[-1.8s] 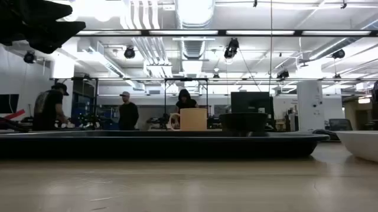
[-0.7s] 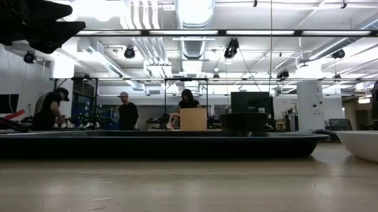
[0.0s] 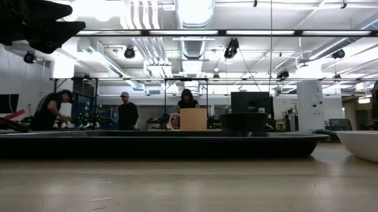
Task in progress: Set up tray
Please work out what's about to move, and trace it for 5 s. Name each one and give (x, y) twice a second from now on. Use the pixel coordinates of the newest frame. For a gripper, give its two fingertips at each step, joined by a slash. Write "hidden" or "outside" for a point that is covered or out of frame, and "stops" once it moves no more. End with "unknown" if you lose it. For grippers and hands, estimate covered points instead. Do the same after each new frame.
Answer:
robot's left gripper: (81, 24)/(71, 11) (81, 24)/(71, 11) (81, 24)/(71, 11) (81, 24)/(71, 11) (81, 24)/(71, 11) (81, 24)/(71, 11) (81, 24)/(71, 11) (82, 25)/(70, 9) (82, 25)/(70, 9) (82, 25)/(71, 9) (87, 20)/(86, 10)
robot's right gripper: outside outside outside outside outside outside outside outside outside outside (320, 30)/(320, 30)

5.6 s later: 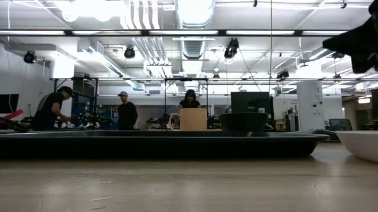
beige mug: (191, 121) (191, 121) (191, 121) (191, 121) (191, 121) (183, 120) (149, 114) (114, 108) (101, 118) stops
robot's left gripper: outside (163, 35)/(164, 35) (185, 84)/(182, 86) (188, 99)/(185, 102) (187, 113)/(184, 115) (188, 111)/(188, 112) (160, 85)/(160, 85) (112, 93)/(112, 93) (97, 108)/(97, 108) (100, 109)/(100, 109) (110, 83)/(108, 82)
robot's right gripper: (322, 45)/(322, 45) (329, 74)/(329, 74) (331, 79)/(331, 79) (313, 76)/(313, 76) (295, 81)/(295, 81) (294, 76)/(294, 76) (294, 74)/(294, 75) (306, 39)/(306, 39) (311, 39)/(311, 39) (311, 34)/(311, 34) (311, 26)/(310, 26)

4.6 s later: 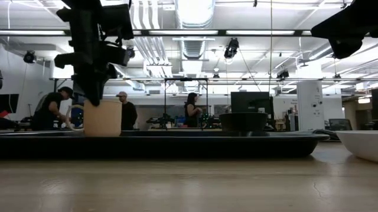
white plate: (365, 145) (365, 145) (365, 145) (365, 145) (365, 145) (363, 139) (361, 128) (358, 118) (303, 56) (227, 39) (179, 93)
robot's left gripper: (100, 107)/(99, 107) (115, 69)/(113, 67) (102, 12)/(99, 6) (92, 35)/(89, 30) (95, 29)/(93, 23) (95, 29)/(92, 23) (95, 29)/(92, 23) (95, 29)/(93, 23) (98, 32)/(96, 26) (104, 33)/(102, 28) (105, 32)/(103, 27)
robot's right gripper: (311, 33)/(311, 34) (310, 16)/(310, 16) outside outside outside outside outside outside (328, 41)/(328, 41) (248, 73)/(248, 73) (215, 103)/(215, 103)

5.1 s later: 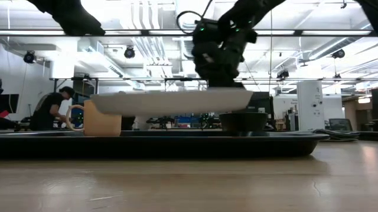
white plate: (172, 103) (165, 125) (165, 130) (162, 131) (161, 133) (159, 134) (157, 136) stops
robot's right gripper: (209, 105)/(209, 105) (201, 120)/(201, 120) (203, 137)/(203, 137) (196, 129)/(196, 129) (194, 130)/(195, 130) (193, 122)/(196, 124) (225, 87)/(230, 89) (250, 106)/(257, 107) (252, 118)/(260, 118) (255, 110)/(263, 111) (259, 120)/(266, 121)

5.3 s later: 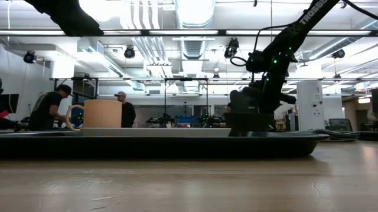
dark bowl: (249, 124) (229, 98) (209, 73) (190, 48) (169, 86) (163, 105) (164, 112) (159, 116) stops
robot's left gripper: (103, 33)/(101, 28) (103, 33)/(101, 28) (107, 40)/(105, 36) (108, 40)/(106, 35) (107, 39)/(105, 35) (106, 40)/(104, 36) (106, 40)/(104, 36) (106, 41)/(103, 36) (105, 42)/(103, 37) stops
robot's right gripper: (261, 121)/(262, 121) (266, 95)/(266, 95) (245, 55)/(245, 55) (195, 61)/(195, 61) (175, 94)/(175, 94) (171, 106)/(171, 106) (171, 113)/(171, 113) (165, 101)/(166, 103) (171, 102)/(173, 105) (213, 62)/(215, 63) (261, 81)/(266, 81)

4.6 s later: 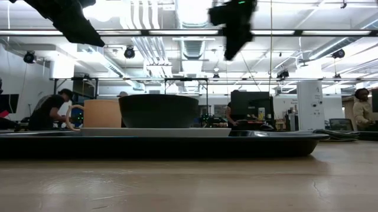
folded grey napkin: (324, 135) (324, 135) (324, 135) (324, 135) (324, 135) (324, 135) (325, 135) (330, 135) (336, 125) (331, 109) (319, 91)
robot's right gripper: (228, 60)/(230, 61) (263, 89)/(269, 89) (259, 107)/(268, 103) (264, 132)/(273, 128) (262, 133)/(271, 130) (264, 139)/(273, 135) (271, 138)/(279, 134) (278, 137)/(278, 137) (289, 106)/(289, 106) (319, 80)/(319, 80) (269, 51)/(269, 51)

